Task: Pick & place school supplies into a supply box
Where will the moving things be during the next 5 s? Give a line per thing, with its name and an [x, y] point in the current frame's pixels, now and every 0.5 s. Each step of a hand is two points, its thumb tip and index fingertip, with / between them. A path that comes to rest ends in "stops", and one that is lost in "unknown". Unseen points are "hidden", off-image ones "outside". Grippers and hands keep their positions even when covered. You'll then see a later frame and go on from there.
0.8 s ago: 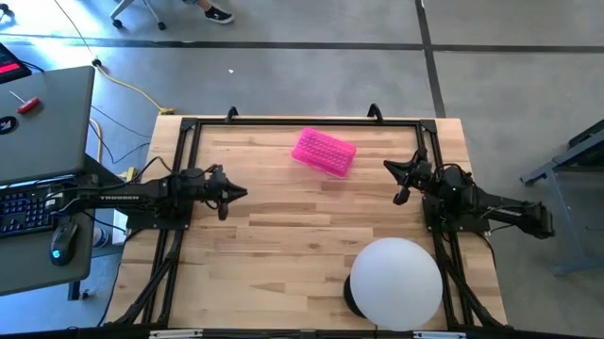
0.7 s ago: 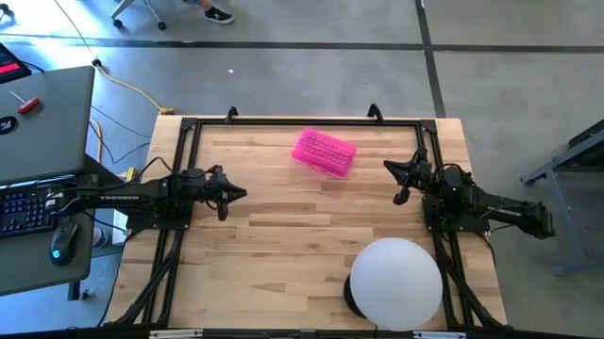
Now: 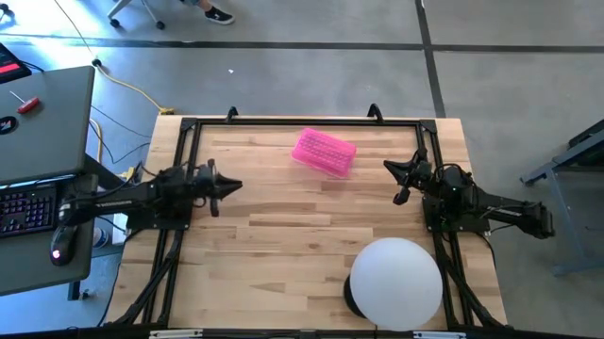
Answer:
gloved human hand: outside outside outside outside outside outside [8, 330]/[24, 318] [28, 252]/[44, 240] [54, 231]/[67, 225] [57, 238]/[72, 229] [57, 239]/[72, 229]

